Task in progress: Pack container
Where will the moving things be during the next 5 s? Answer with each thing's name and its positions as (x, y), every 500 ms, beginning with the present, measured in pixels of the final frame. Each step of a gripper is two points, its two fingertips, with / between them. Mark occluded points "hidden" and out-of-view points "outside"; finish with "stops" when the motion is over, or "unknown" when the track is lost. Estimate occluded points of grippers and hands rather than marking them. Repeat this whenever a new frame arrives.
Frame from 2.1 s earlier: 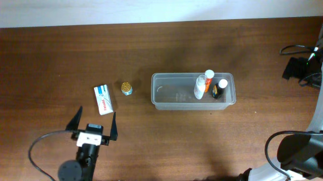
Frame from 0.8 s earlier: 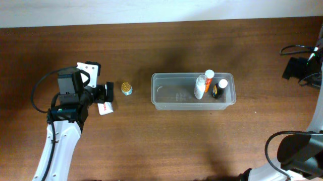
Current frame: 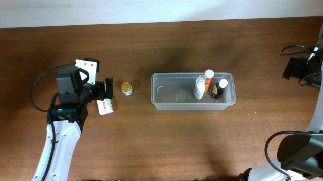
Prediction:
white Panadol medicine box: (103, 100) (103, 100) (103, 100) (103, 100) (103, 100) (103, 100) (103, 100) (103, 100) (103, 100) (103, 99) (99, 84)
robot's left gripper: (86, 77)/(111, 80) (86, 77)/(111, 80) (86, 78)/(111, 80) (85, 93)/(109, 91) (88, 105)/(110, 98) (88, 107)/(109, 98) (89, 105)/(110, 97) (93, 106)/(114, 100) (94, 106)/(112, 101) (98, 104)/(108, 101) (94, 90)/(105, 87)

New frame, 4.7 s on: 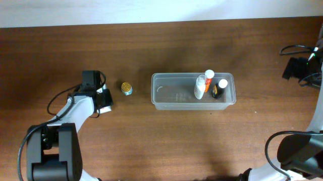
white Panadol medicine box: (102, 99) (96, 74) (149, 53) (175, 88) (175, 94) (175, 97) stops
robot's left gripper: (97, 102)/(108, 99) (90, 74)/(102, 72) (141, 60)/(152, 69) (167, 82)/(174, 94) (169, 86)/(174, 97) (160, 60)/(172, 76) (98, 65)/(124, 64) (109, 79)/(132, 76) (110, 89)/(133, 86) (113, 87)/(135, 86) (115, 90)/(137, 88)

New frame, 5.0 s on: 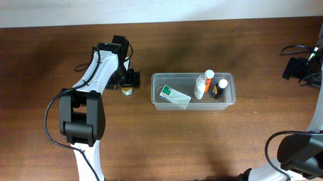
small jar with gold lid: (127, 89) (127, 89) (127, 89) (127, 89) (126, 87) (124, 83) hidden hidden hidden hidden (171, 94)
robot's left gripper: (115, 90)/(137, 88) (115, 91)/(137, 89) (116, 93)/(137, 92) (120, 92)/(134, 92) (123, 91)/(131, 91) (122, 85)/(131, 84) (149, 73)/(158, 76) (167, 81)/(175, 85) (167, 86)/(175, 90) (167, 88)/(175, 92) (168, 89)/(178, 94)

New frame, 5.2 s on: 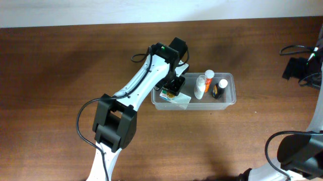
robot's left gripper: (169, 90)/(178, 94) (163, 75)/(181, 84) (142, 53)/(168, 61) (136, 51)/(167, 60) (93, 98)/(128, 103) (80, 108)/(116, 109) (100, 96)/(132, 100) (87, 105)/(116, 109) (75, 108)/(105, 109) (66, 111)/(98, 109) (74, 113)/(103, 112)

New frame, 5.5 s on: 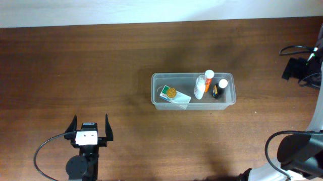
robot's right gripper: (288, 79)/(319, 90) (288, 79)/(319, 90) (288, 79)/(319, 90) (295, 65)/outside (252, 78)/(284, 82) (236, 99)/(265, 98) (235, 104)/(263, 102) (232, 105)/(260, 103) (229, 106)/(255, 105) (227, 107)/(253, 106) (224, 110)/(250, 108)

